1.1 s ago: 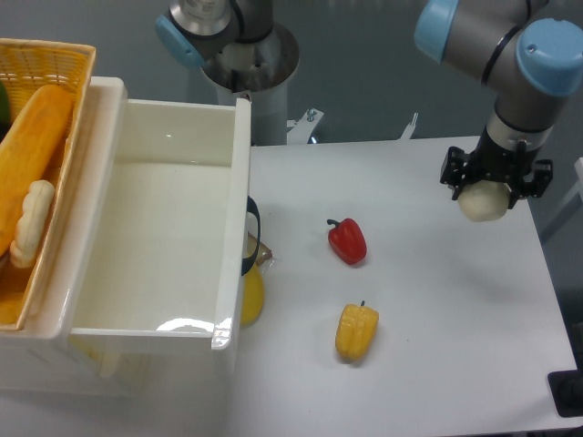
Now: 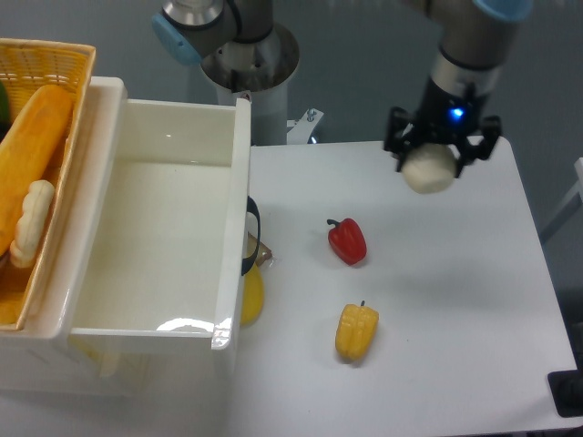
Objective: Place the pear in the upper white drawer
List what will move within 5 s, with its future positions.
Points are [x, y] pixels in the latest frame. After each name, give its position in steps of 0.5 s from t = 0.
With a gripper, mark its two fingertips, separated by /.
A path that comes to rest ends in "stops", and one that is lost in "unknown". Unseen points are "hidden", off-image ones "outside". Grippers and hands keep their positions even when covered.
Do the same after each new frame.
pale cream pear: [429, 168] [360, 139] [293, 131] [254, 162] [225, 202] [197, 237] [181, 249] [188, 260] [204, 257] [210, 255] [209, 256]
gripper: [427, 174]/[421, 173] [359, 151]/[353, 150] [282, 132]/[276, 131] [263, 192]/[257, 191] [232, 239]/[226, 238] [200, 246]/[193, 245] [185, 252]/[174, 249] [200, 263]/[141, 244] [198, 258]/[136, 238] [297, 220]/[228, 211] [427, 199]/[359, 196]

